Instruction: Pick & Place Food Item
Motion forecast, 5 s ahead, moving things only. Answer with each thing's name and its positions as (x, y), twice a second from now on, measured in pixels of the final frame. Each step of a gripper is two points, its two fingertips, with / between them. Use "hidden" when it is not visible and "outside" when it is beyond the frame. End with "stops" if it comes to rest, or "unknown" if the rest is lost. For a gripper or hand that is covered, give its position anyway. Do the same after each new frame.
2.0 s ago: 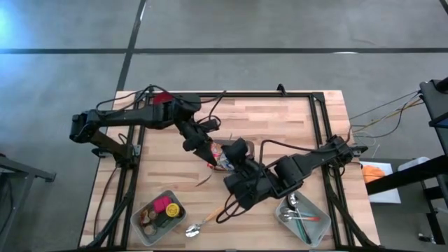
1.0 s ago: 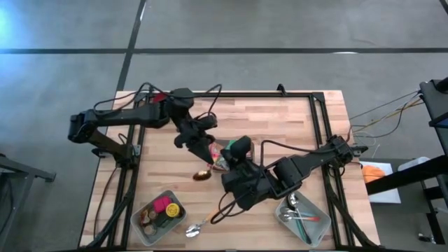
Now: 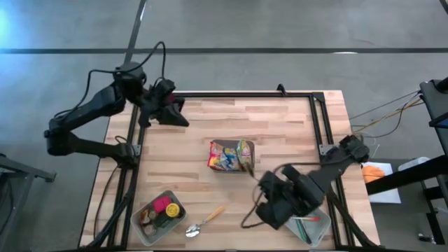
green-handled spoon: (262, 187) (294, 207) (296, 216) stops
robot's left gripper: (188, 125)/(188, 125) (187, 142)/(187, 142) (187, 143)/(187, 143) (187, 143)/(187, 143) (187, 143)/(187, 143) (187, 143)/(187, 143) (190, 165)/(190, 165) (202, 213)/(201, 216) (201, 219)/(201, 227) (205, 217)/(206, 225) (204, 215)/(205, 221)
robot's right gripper: (265, 190)/(265, 190) (295, 216)/(295, 216) (300, 224)/(300, 224) (301, 229)/(301, 228) (301, 226)/(301, 226) (298, 231)/(303, 226) (299, 233)/(307, 225) (293, 229)/(302, 221) (280, 224)/(288, 217) (272, 226)/(281, 219) (266, 225)/(274, 217)

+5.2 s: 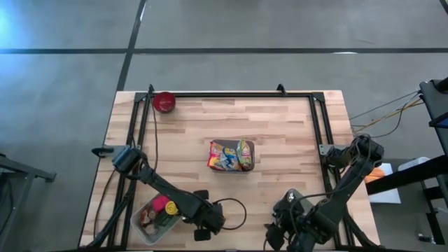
wooden-handled spoon: hidden hidden (223, 233) (231, 237) (239, 242) (238, 242) (238, 242) (238, 242) (236, 242) (237, 238) (242, 226)
robot's left gripper: (205, 217)/(205, 218) (208, 223)/(208, 224) (222, 225)/(222, 225) (203, 215)/(203, 215) (193, 227)/(193, 227) (186, 223)/(186, 223) (181, 216)/(181, 216) (180, 215)/(180, 215) (177, 213)/(177, 213) (173, 209)/(173, 209) (167, 199)/(167, 199)
robot's right gripper: (264, 225)/(272, 216) (254, 239)/(257, 224) (241, 234)/(241, 218) (247, 232)/(252, 217) outside/(255, 242) outside/(248, 239) outside/(246, 240) (242, 244)/(245, 237) (243, 237)/(244, 236) (242, 233)/(243, 232) (243, 229)/(244, 228)

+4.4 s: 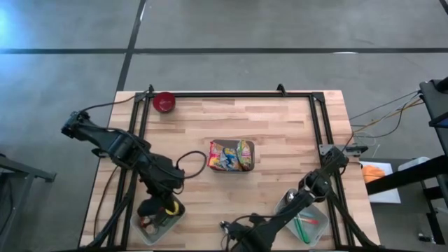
wooden-handled spoon: (236, 240) (241, 228) (253, 218) (284, 218) (299, 219) stops
robot's left gripper: (174, 211)/(174, 211) (168, 201)/(168, 201) (166, 197)/(166, 197) (165, 195)/(165, 195) (162, 193)/(162, 193) (161, 192)/(161, 192) (161, 192)/(161, 192) (160, 193)/(160, 193) (165, 181)/(165, 181) (177, 167)/(177, 167) (181, 142)/(181, 142)
robot's right gripper: (242, 237)/(242, 235) (242, 231)/(243, 230) (252, 217)/(253, 216) (288, 220)/(289, 219) (297, 223)/(298, 222) (301, 220)/(303, 219) (297, 221)/(303, 218) (297, 223)/(306, 218) (280, 212)/(286, 201) (279, 209)/(283, 196) (284, 180)/(289, 167)

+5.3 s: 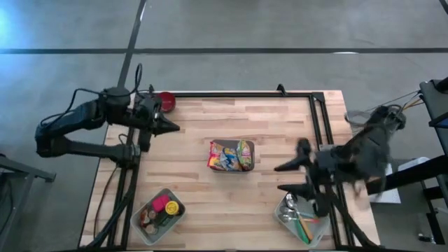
robot's left gripper: (180, 129)/(180, 129) (183, 139)/(183, 139) (186, 147)/(186, 147) (183, 151)/(183, 151) (175, 152)/(175, 152) (178, 154)/(178, 154) stops
robot's right gripper: (277, 187)/(275, 171) (275, 154)/(272, 143) (285, 153)/(282, 144) (292, 153)/(288, 146) (292, 155)/(288, 147) (289, 159)/(286, 150) stops

